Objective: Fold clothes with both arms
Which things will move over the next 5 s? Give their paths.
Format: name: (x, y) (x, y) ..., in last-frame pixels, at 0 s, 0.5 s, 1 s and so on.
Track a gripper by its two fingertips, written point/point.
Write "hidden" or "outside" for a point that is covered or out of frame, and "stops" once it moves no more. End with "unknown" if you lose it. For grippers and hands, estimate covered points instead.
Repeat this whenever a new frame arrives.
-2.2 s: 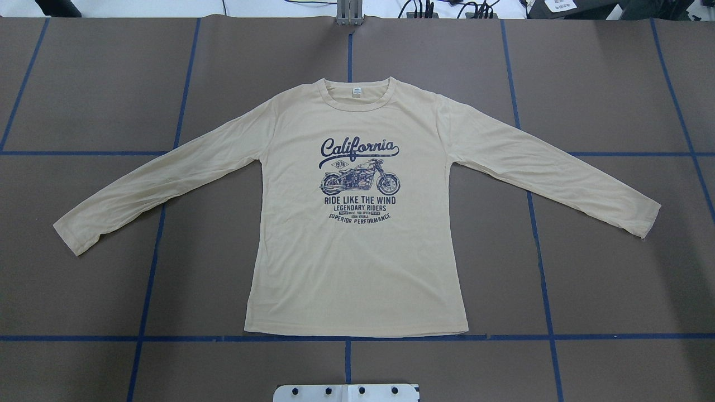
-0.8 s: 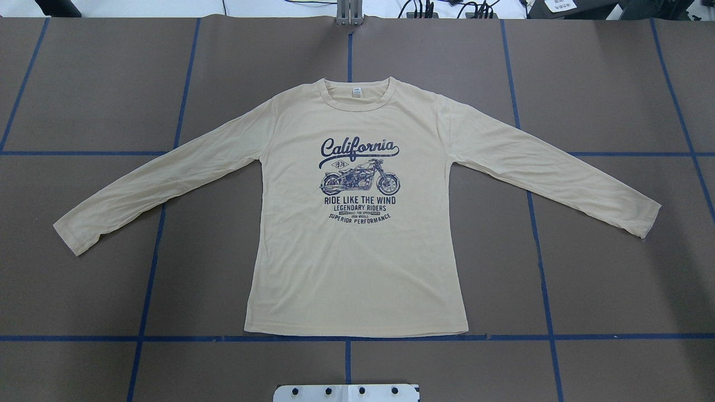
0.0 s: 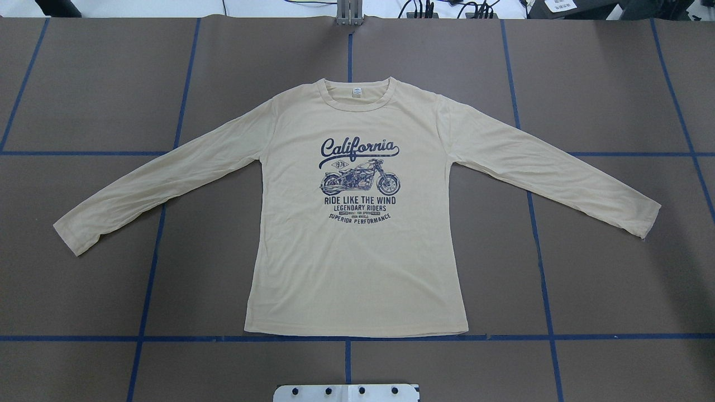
robot's right gripper: outside outside (695, 175)/outside (654, 191)/(691, 186) (643, 203)/(672, 199) (641, 207)/(667, 203) (640, 207)/(665, 203) (641, 207)/(663, 203) (642, 207)/(660, 204) (650, 205)/(651, 205) (653, 175)/(654, 175)

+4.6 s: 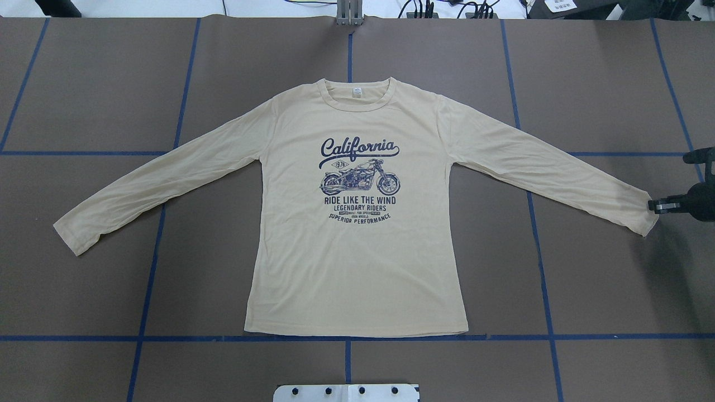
cream long-sleeve shirt: (354, 205) (354, 204) (349, 203) (342, 205) (333, 207) stops
robot's right gripper: (650, 204)/(651, 204) (653, 165)/(654, 165) (609, 100)/(610, 100) (478, 67)/(479, 67) (367, 44)/(369, 44) (293, 46)/(295, 46) (276, 81)/(278, 81) (266, 84)/(274, 86) (237, 78)/(278, 90) (312, 81)/(357, 87) (459, 90)/(508, 86)

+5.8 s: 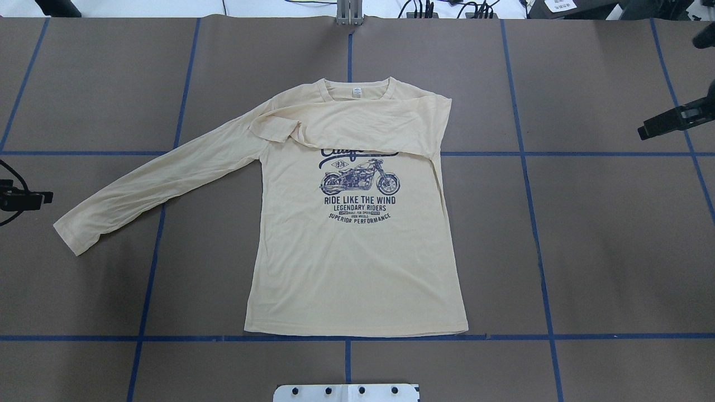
cream long-sleeve shirt: (332, 209) (332, 209) (332, 209) (332, 209) (332, 209) (332, 209) (332, 209) (337, 209) (342, 209) (350, 209) (353, 210)
robot's left gripper: (13, 185)/(50, 197) (31, 200)/(60, 209) (48, 209)/(68, 216) (54, 210)/(73, 217) (60, 216)/(77, 222) (63, 218)/(75, 223) (71, 219)/(72, 219) (80, 206)/(80, 206) (166, 142)/(166, 142) (273, 78)/(274, 78) (382, 65)/(383, 65)
robot's right gripper: (641, 134)/(687, 121) (667, 141)/(712, 127) stops

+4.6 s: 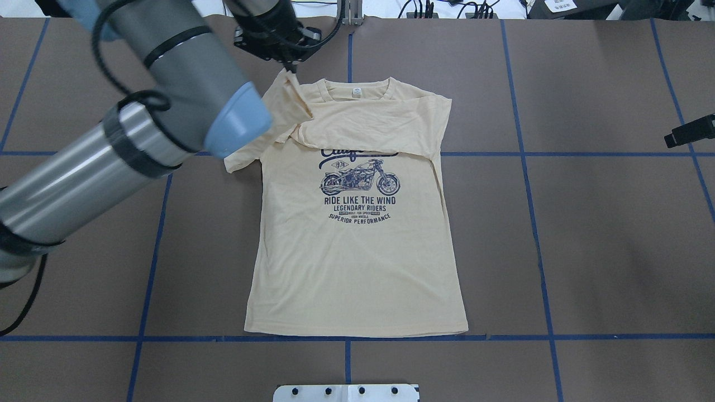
robot's left gripper: (294, 69)/(294, 69) (392, 69)/(393, 69) (433, 96)/(434, 95) (436, 99)/(457, 95) (393, 113)/(440, 108) (287, 153)/(332, 159) (210, 194)/(254, 204) (217, 271)/(261, 277) (231, 318)/(268, 321) (238, 325)/(262, 327) (242, 326)/(259, 328)
robot's right gripper: (668, 142)/(714, 129) (668, 142)/(714, 129) (668, 141)/(714, 128) (666, 140)/(712, 127) (626, 132)/(672, 126) (533, 175)/(581, 175) (472, 245)/(519, 247) (461, 282)/(510, 284) (457, 300)/(506, 303) stops

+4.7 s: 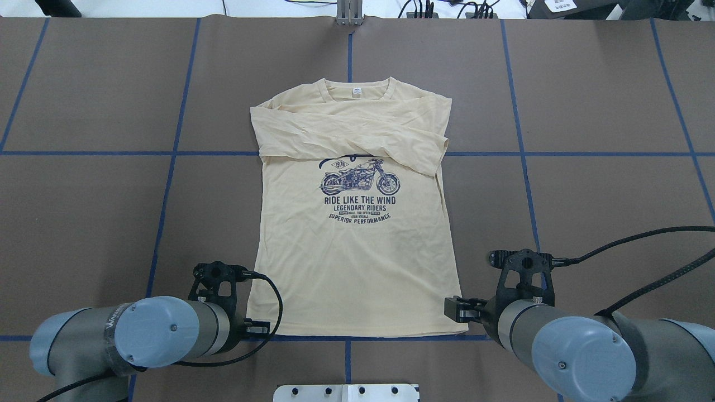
cream long-sleeve shirt: (354, 211) (354, 211) (354, 211) (354, 211) (354, 211) (354, 211) (354, 211) (353, 218) (348, 236) (349, 269) (351, 282)
robot's left gripper: (239, 326)/(261, 327) (244, 327)/(258, 328) (250, 327)/(253, 328) (250, 327)/(251, 327) (251, 327)/(252, 327) (251, 327)/(252, 327) (251, 326)/(251, 327) (252, 326)/(252, 326) (229, 351)/(229, 351) (208, 387)/(209, 387) (231, 346)/(231, 346)
robot's right gripper: (456, 302)/(504, 305) (456, 303)/(504, 305) (456, 306)/(504, 308) (454, 314)/(502, 316) (447, 321)/(487, 324) (448, 325)/(468, 326) (452, 324)/(464, 325) (455, 317)/(456, 317) (470, 320)/(471, 320) (501, 392)/(503, 392) (461, 329)/(462, 329)

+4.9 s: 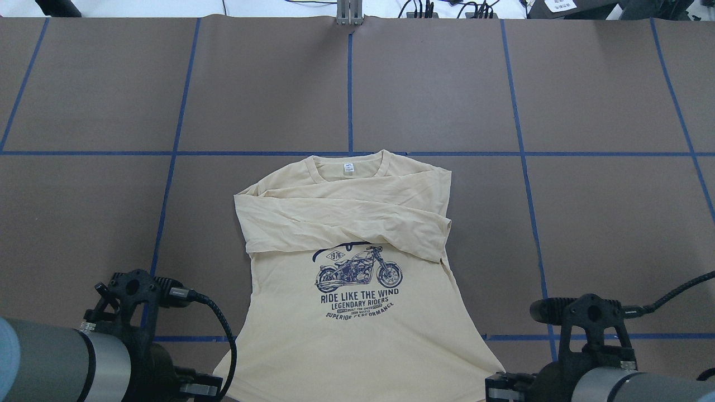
cream long-sleeve shirt: (351, 289) (350, 264) (349, 239) (349, 224) stops
robot's left gripper: (220, 368)/(221, 368) (243, 287)/(243, 287) (233, 227)/(233, 227) (230, 194)/(230, 194) (243, 181)/(244, 181) (249, 179)/(249, 179) (246, 171)/(246, 171) (240, 170)/(249, 171) (225, 165)/(266, 169) (222, 207)/(263, 211) (242, 262)/(279, 265)
robot's right gripper: (482, 358)/(483, 359) (437, 257)/(438, 257) (447, 198)/(448, 198) (453, 176)/(454, 176) (449, 171)/(450, 171) (443, 169)/(444, 169) (441, 161)/(441, 161) (439, 157)/(445, 158) (426, 149)/(461, 153) (433, 150)/(475, 153) (434, 150)/(476, 153)

